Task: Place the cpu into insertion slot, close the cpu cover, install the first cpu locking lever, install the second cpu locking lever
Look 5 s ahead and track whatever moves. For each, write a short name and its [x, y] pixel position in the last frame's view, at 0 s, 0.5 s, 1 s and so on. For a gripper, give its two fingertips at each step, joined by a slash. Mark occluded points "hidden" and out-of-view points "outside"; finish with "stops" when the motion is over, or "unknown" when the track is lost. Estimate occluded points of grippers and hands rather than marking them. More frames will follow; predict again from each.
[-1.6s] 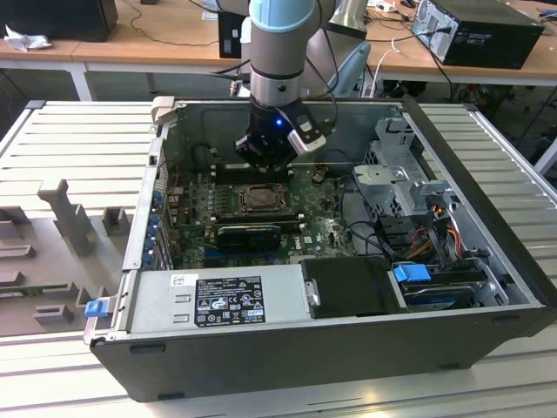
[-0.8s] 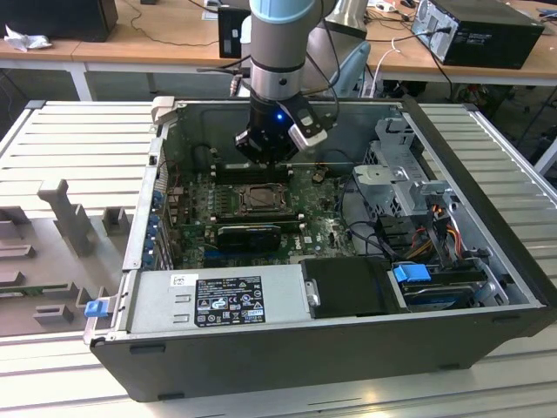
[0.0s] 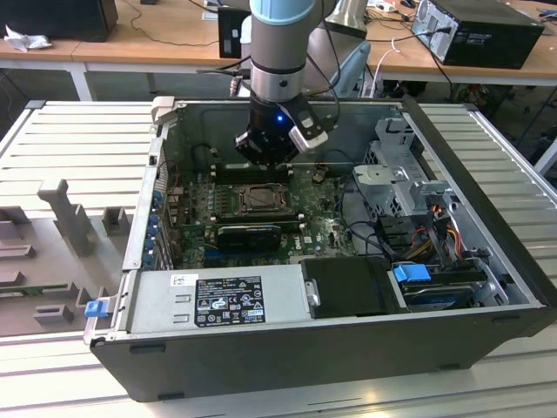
gripper: [269, 180]/[269, 180] [269, 181]/[269, 181] [269, 182]/[269, 182] [270, 179]/[269, 179] [271, 169]/[270, 169] [271, 173]/[271, 173] [272, 175]/[272, 175] [272, 173]/[272, 173] [273, 177]/[273, 177] [273, 181]/[273, 181] [273, 187]/[272, 187]

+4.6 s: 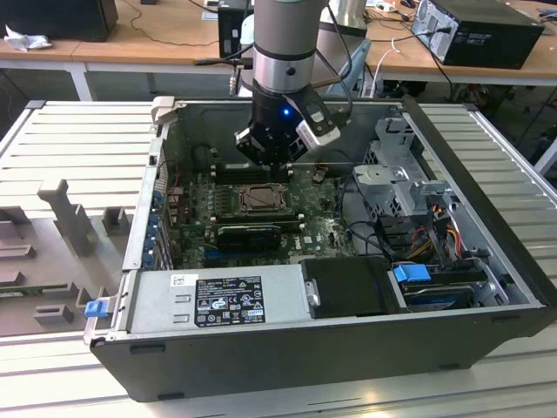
gripper: [273, 182]/[273, 182] [273, 188]/[272, 188] [272, 190]/[272, 190] [272, 193]/[272, 193] [272, 200]/[271, 200] [270, 204]/[270, 204] [264, 206]/[264, 206] [260, 209]/[260, 209] [255, 211]/[255, 211] [248, 213]/[247, 213] [242, 215]/[242, 215]

